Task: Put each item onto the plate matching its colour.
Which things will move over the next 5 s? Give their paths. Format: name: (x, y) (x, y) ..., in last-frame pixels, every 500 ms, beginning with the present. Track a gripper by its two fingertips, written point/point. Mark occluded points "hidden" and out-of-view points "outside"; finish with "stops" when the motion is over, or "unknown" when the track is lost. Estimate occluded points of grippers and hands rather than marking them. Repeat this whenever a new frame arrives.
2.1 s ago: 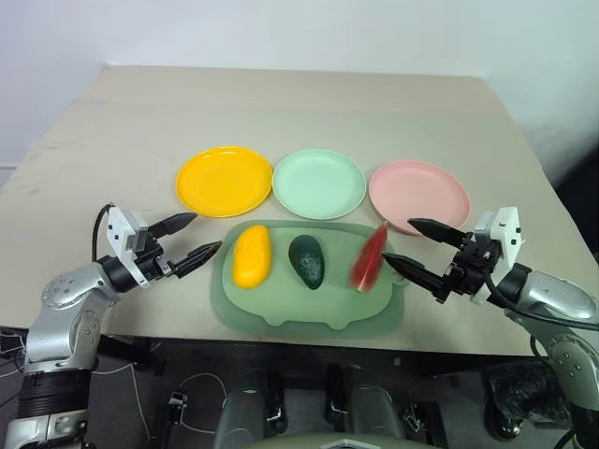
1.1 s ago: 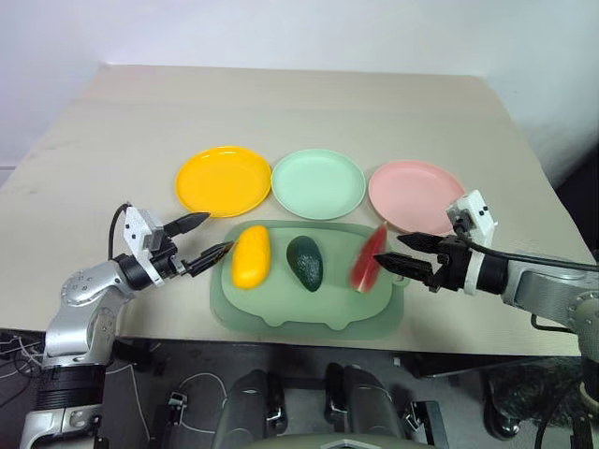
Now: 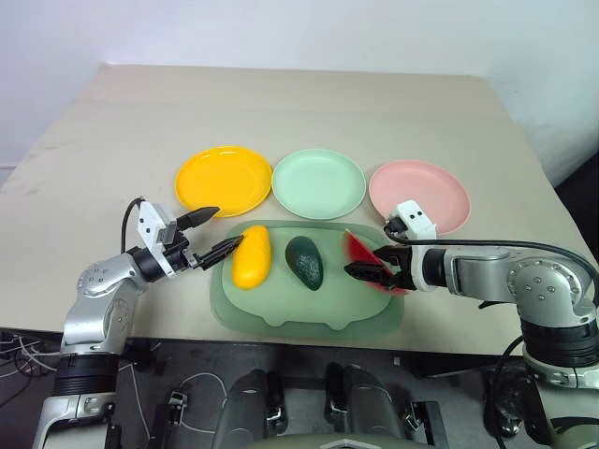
red watermelon slice: (372, 264) (380, 256) (395, 226) (415, 188) (420, 182) (416, 179) hidden (419, 180) stops
dark green avocado: (304, 261) (303, 262) (302, 262) (299, 262) (296, 262) (295, 262) (296, 262) (295, 262) (295, 260) (299, 240) (300, 191)
left gripper: (220, 209)/(243, 236) (216, 210)/(240, 238) (213, 210)/(238, 239) (210, 212)/(237, 240) (206, 215)/(233, 243) (204, 212)/(231, 241) (204, 212)/(230, 243) (204, 220)/(226, 253) (209, 218)/(229, 254) (214, 224)/(231, 263) (211, 229)/(228, 268)
right gripper: (372, 252)/(343, 268) (376, 248)/(352, 265) (389, 222)/(368, 238) (409, 185)/(389, 201) (425, 171)/(402, 185) (426, 157)/(397, 173) (360, 198)/(333, 224) (328, 237)/(304, 258) (307, 251)/(285, 270) (307, 230)/(287, 252) (308, 185)/(288, 207)

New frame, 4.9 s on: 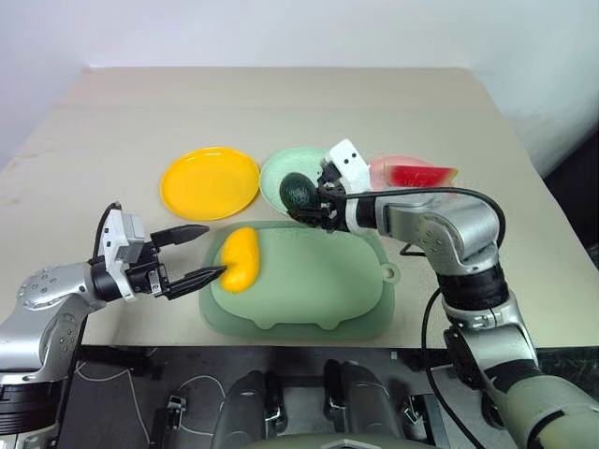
dark green avocado: (299, 195) (302, 178) (306, 185) (309, 186) (312, 187) (318, 187) stops
yellow mango: (240, 259) (239, 259) (235, 261) (236, 261) (239, 259) (243, 258) (244, 250) (232, 215) (210, 170) (213, 175) (214, 178)
left gripper: (211, 228)/(227, 268) (212, 231)/(230, 270) (211, 229)/(230, 267) (206, 228)/(227, 265) (204, 230)/(227, 262) (216, 233)/(244, 258) (230, 229)/(261, 247) (212, 205)/(248, 222) (188, 168)/(226, 183) (197, 166)/(229, 181) (187, 166)/(224, 181)
right gripper: (308, 191)/(287, 212) (309, 169)/(290, 188) (312, 165)/(288, 183) (319, 170)/(293, 197) (336, 198)/(311, 229) (336, 203)/(311, 237) (334, 204)/(310, 238) (335, 203)/(310, 235) (334, 200)/(309, 231) stops

